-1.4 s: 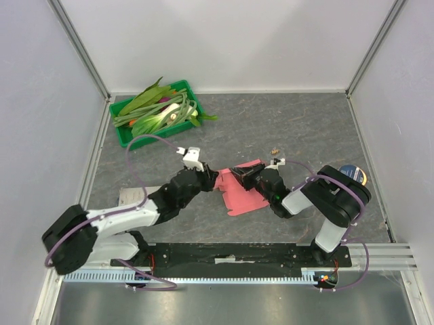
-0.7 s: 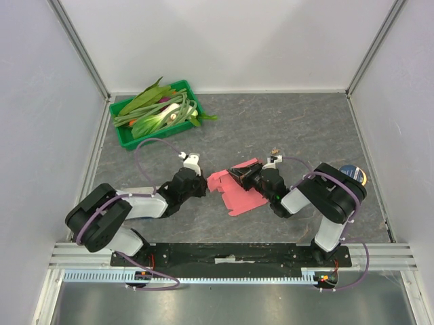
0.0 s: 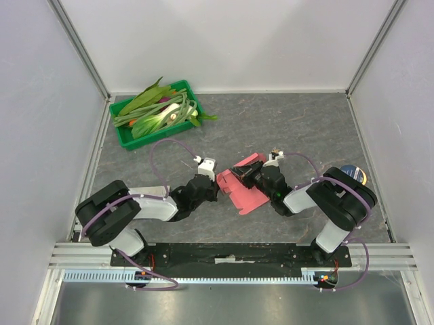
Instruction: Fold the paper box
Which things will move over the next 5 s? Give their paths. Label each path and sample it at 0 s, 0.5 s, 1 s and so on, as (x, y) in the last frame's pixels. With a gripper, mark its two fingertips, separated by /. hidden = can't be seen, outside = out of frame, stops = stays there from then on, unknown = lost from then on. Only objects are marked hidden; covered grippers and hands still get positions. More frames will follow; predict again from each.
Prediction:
pink paper box: (246, 183) (242, 182) (238, 180) (236, 179) (235, 177) stops
robot's left gripper: (219, 185)/(219, 185) (211, 185)/(222, 187) (211, 185)/(213, 185) (207, 179)/(207, 179) (207, 181)/(207, 181) (209, 180)/(209, 180) (209, 181)/(209, 181) (205, 181)/(214, 185) (207, 174)/(214, 176) (210, 173)/(214, 174) (205, 174)/(212, 176)
robot's right gripper: (230, 169)/(230, 169) (228, 169)/(228, 169) (226, 168)/(226, 168) (223, 163)/(223, 163) (220, 164)/(220, 164) (224, 160)/(226, 163) stops

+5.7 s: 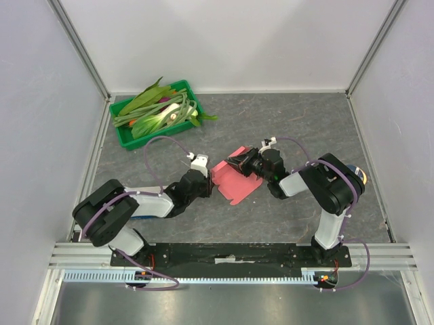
robot's left gripper: (207, 182)/(213, 183) (213, 178)/(218, 179) (203, 186)/(209, 187) (195, 178)/(197, 178) (215, 181)/(215, 181) (217, 183)/(221, 184) (219, 181)/(224, 183) (219, 176)/(226, 178) (212, 171)/(223, 174) (211, 171)/(225, 176) (201, 181)/(208, 183)

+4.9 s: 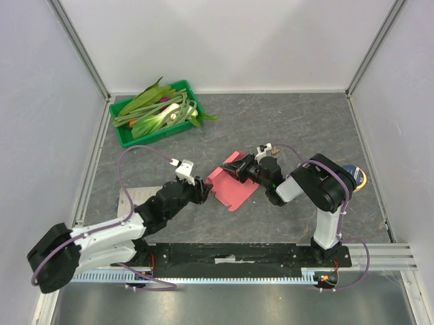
robot's left gripper: (203, 181)/(212, 184) (190, 191)/(199, 192) (204, 184)/(213, 187) (206, 181)/(216, 183) (211, 175)/(215, 176) (210, 168)/(210, 168) (211, 165)/(211, 165) (207, 173)/(213, 174) (201, 182)/(210, 184) (203, 178)/(211, 180) (198, 185)/(210, 188)
robot's right gripper: (221, 166)/(221, 166) (221, 166)/(221, 166) (221, 166)/(221, 166) (222, 165)/(222, 165) (225, 165)/(225, 165) (225, 166)/(225, 166) (226, 166)/(226, 166) (222, 170)/(222, 170) (222, 171)/(222, 171) (222, 171)/(222, 171) (220, 170)/(224, 177)

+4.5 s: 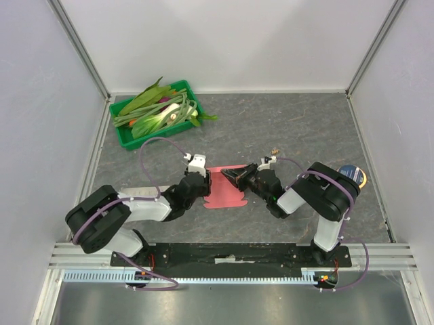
robot's left gripper: (202, 179)/(210, 180) (198, 185)/(211, 188) (197, 182)/(209, 185) (197, 184)/(204, 186) (200, 183)/(207, 184) (203, 177)/(204, 177) stops
robot's right gripper: (222, 171)/(222, 171) (220, 171)/(223, 177) (240, 159)/(256, 158) (251, 158)/(264, 157) (247, 166)/(257, 165) (236, 159)/(244, 157) (233, 168)/(240, 168) (230, 167)/(237, 166) (229, 168)/(236, 168) (234, 165)/(243, 164) (232, 173)/(243, 172)

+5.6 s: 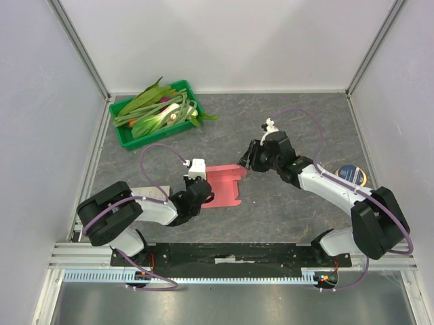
robot's right gripper: (238, 163)/(246, 164) (239, 166)/(243, 167) (240, 167)/(240, 168) (237, 174)/(237, 174) (235, 171)/(241, 174) (230, 168)/(237, 168) (228, 170)/(233, 170) (227, 165)/(230, 166) (226, 160)/(231, 161) (227, 165)/(235, 164) (229, 166)/(238, 164)

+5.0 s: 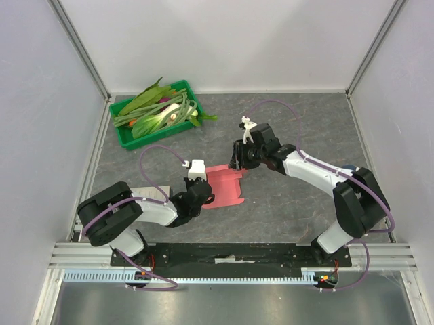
robot's right gripper: (229, 166)/(238, 164) (225, 166)/(232, 166) (228, 164)/(232, 166) (240, 177)/(245, 177) (238, 176)/(244, 177) (239, 174)/(240, 174) (226, 175)/(226, 175) (234, 175)/(236, 175) (243, 179)/(247, 179) (239, 178)/(239, 178) (230, 178)/(233, 177)

